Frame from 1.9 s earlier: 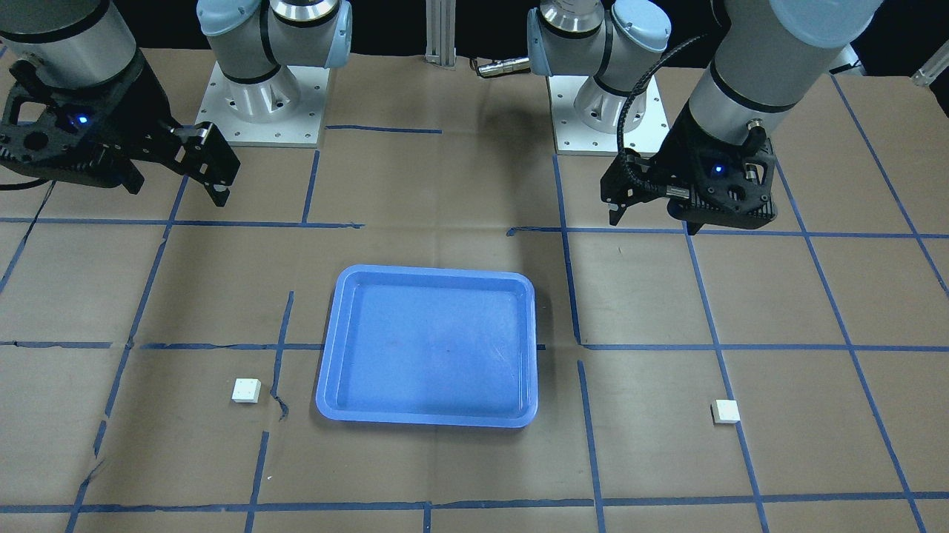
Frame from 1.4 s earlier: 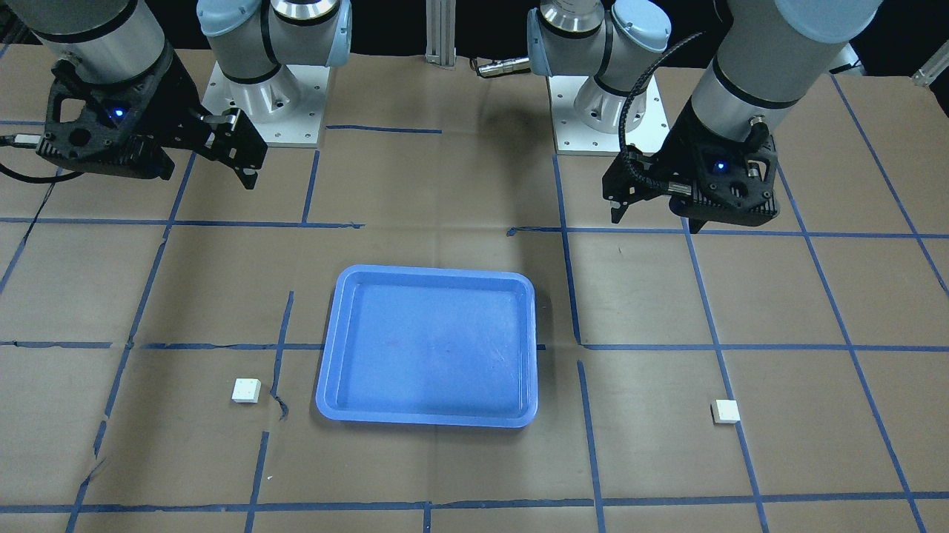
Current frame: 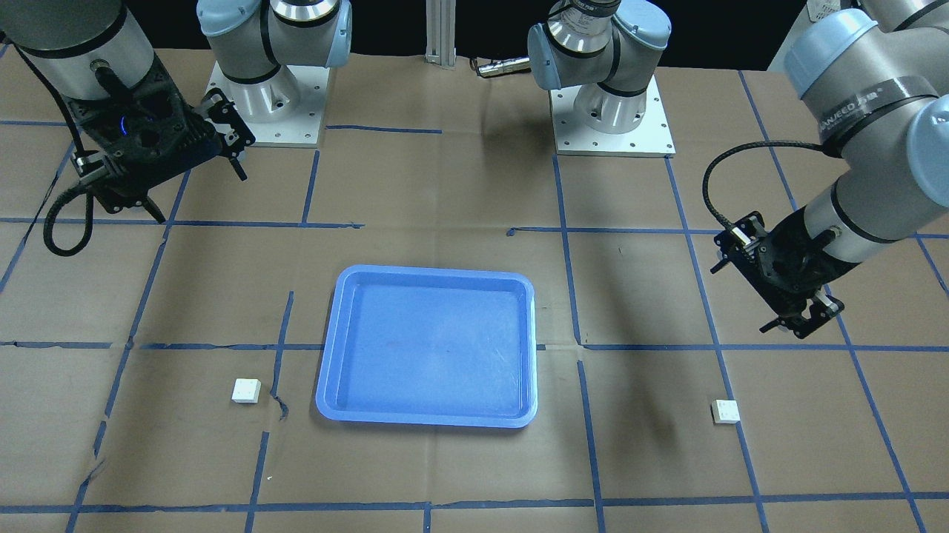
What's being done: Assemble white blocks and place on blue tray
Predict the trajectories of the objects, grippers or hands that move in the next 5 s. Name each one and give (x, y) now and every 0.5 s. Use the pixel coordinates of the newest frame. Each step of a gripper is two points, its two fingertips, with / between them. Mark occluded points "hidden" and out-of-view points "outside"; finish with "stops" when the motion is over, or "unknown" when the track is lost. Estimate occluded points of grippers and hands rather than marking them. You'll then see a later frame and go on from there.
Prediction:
small white block: (246, 391) (246, 391) (246, 391) (246, 391) (246, 391) (246, 391) (246, 391) (246, 391) (246, 391) (236, 396) (227, 402)
small white block: (725, 412) (725, 412) (725, 412) (725, 412) (725, 412) (725, 412) (725, 411) (724, 408) (722, 404) (613, 375) (504, 346)
robot's left gripper: (758, 324)/(713, 271) (780, 384)/(751, 327) (764, 409)/(743, 355) (739, 422)/(724, 369) (734, 427)/(719, 374) (732, 426)/(721, 383) (731, 429)/(720, 385) (728, 419)/(723, 399) (723, 417)/(717, 396) (625, 403)/(622, 381) (495, 359)/(497, 338)
robot's right gripper: (241, 179)/(167, 217) (207, 201)/(158, 262) (158, 253)/(132, 324) (176, 314)/(166, 384) (202, 350)/(196, 414) (228, 355)/(218, 415) (239, 361)/(227, 419) (251, 357)/(240, 411) (250, 360)/(239, 413) (250, 373)/(244, 405) (238, 389)/(233, 411)

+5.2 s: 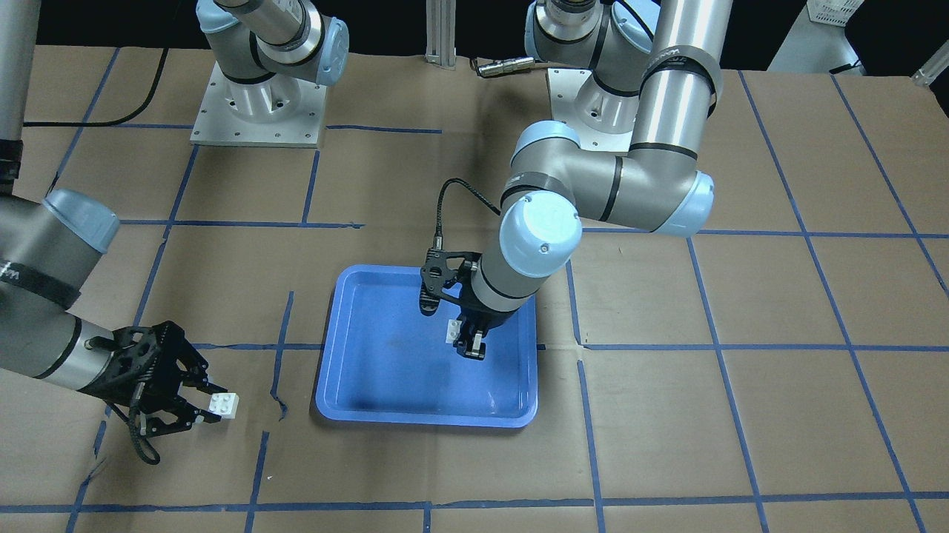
small white block: (222, 404) (208, 380) (212, 366) (240, 353) (287, 340) (334, 327) (368, 322) (385, 328) (402, 334) (414, 337) (417, 335)
small white block: (457, 333) (442, 339) stops
robot's left gripper: (463, 346)/(465, 325) (443, 349)/(444, 329) (439, 345)/(440, 326) (440, 345)/(440, 317) (450, 330)/(447, 277) (499, 282)/(482, 228) (554, 250)/(518, 200) (591, 228)/(534, 193) (616, 218)/(547, 198) (630, 208)/(558, 194) (630, 208)/(558, 193)
robot's right gripper: (227, 395)/(221, 418) (211, 373)/(204, 397) (215, 354)/(208, 378) (221, 351)/(214, 375) (258, 326)/(254, 348) (328, 315)/(325, 335) (381, 318)/(378, 337) (404, 327)/(402, 345) (412, 331)/(410, 349) (416, 328)/(414, 346) (420, 326)/(418, 344)

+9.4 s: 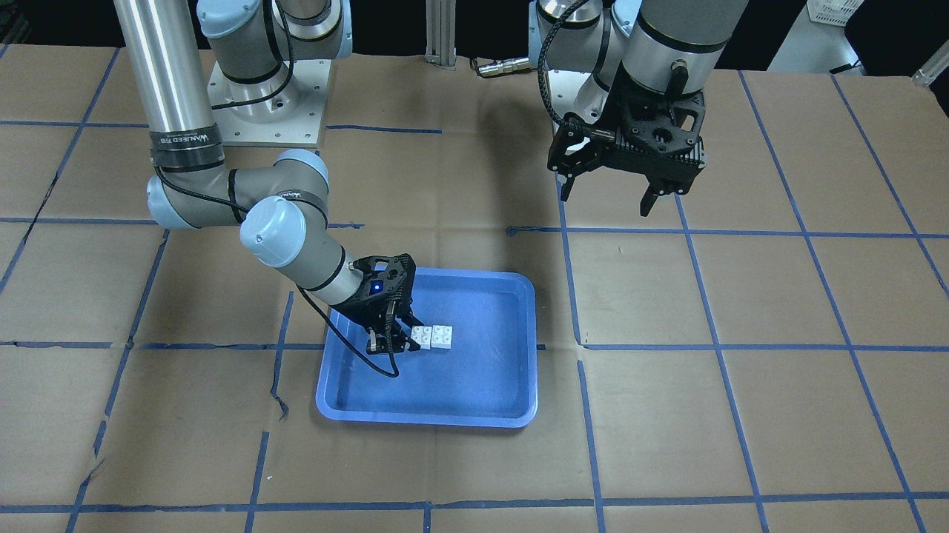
robot's right gripper: (422, 329)/(419, 348) (424, 328)/(421, 347) (424, 327)/(421, 345) (425, 327)/(421, 346) (425, 322)/(420, 350) (423, 311)/(414, 358) (422, 314)/(411, 362) (420, 313)/(408, 362) (402, 302)/(388, 353) (351, 283)/(323, 334) (287, 260)/(232, 298)

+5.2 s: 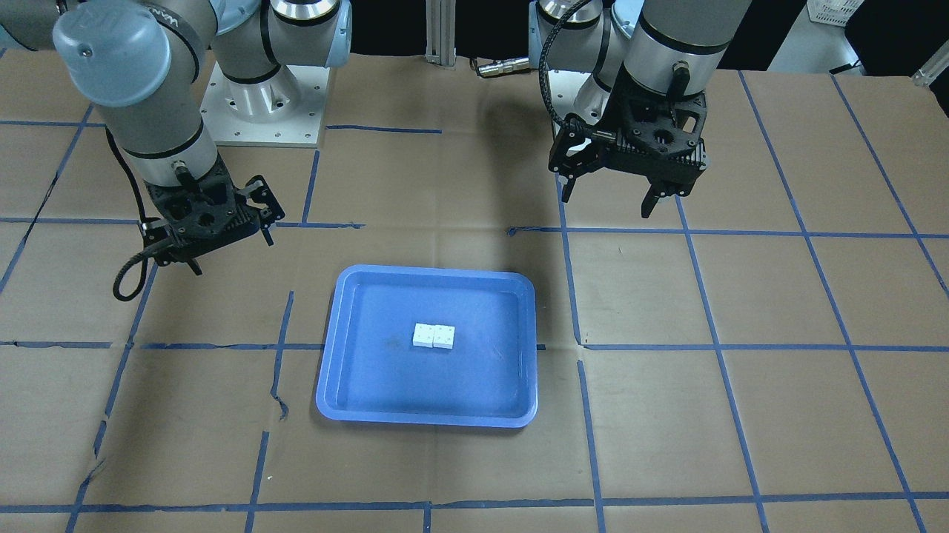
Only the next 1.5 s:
robot's right gripper: (271, 246)/(207, 274) (252, 211)/(176, 220) (265, 230)/(195, 217) (258, 225)/(190, 204)

